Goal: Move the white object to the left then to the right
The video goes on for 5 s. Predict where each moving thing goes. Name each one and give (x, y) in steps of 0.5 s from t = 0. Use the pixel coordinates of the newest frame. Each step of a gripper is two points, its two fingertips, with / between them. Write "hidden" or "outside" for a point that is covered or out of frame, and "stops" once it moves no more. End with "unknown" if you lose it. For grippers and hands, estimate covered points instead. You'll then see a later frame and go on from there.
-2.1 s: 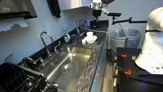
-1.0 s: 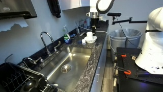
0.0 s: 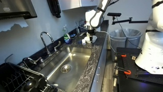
white fluted bowl holding a cup: (91, 39) (91, 39) (90, 39) (90, 39) (90, 39) (91, 39) (92, 40) (92, 40) (92, 41) stops
gripper: (92, 39)/(92, 43) (91, 39)/(91, 43) (90, 41)/(90, 44) (89, 43)/(89, 43) (88, 43)/(88, 43) (89, 42)/(89, 42) (91, 43)/(91, 43) (91, 44)/(91, 44) (91, 44)/(91, 44) (92, 47)/(92, 47) (92, 48)/(92, 48)

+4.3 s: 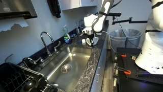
white fluted bowl holding a cup: (92, 41) (92, 41) (93, 42) (94, 42) (95, 40) (94, 40) (93, 38) (94, 37) (94, 37) (94, 36) (95, 36)
gripper: (92, 45)/(92, 46) (92, 48)/(92, 48) (93, 48)/(93, 48) (93, 47)/(93, 47) (94, 45)/(94, 45) (93, 44)/(93, 44) (92, 43)/(92, 43) (92, 42)/(92, 42) (93, 41)/(93, 41) stops

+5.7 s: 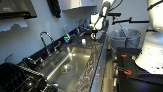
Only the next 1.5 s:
gripper: (95, 39)/(95, 39) (95, 38)/(95, 40) (95, 37)/(94, 40) (94, 35)/(94, 39)

